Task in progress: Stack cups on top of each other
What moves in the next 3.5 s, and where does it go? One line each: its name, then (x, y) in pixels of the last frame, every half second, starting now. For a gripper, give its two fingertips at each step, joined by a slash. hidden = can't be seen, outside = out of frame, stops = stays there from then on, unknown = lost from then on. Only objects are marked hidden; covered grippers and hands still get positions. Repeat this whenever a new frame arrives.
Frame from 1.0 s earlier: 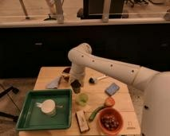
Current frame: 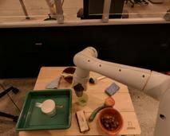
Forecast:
dark translucent cup: (79, 90) (80, 92) (82, 93) (82, 94) (83, 95) (83, 96) (83, 96) (83, 98)
robot's right gripper: (78, 89)/(77, 89) (80, 91)/(79, 91) (81, 92)/(80, 92) (82, 93)/(81, 93) (83, 94)/(81, 94) (87, 96)/(77, 93) (91, 98)/(74, 91) (91, 98)/(74, 91)

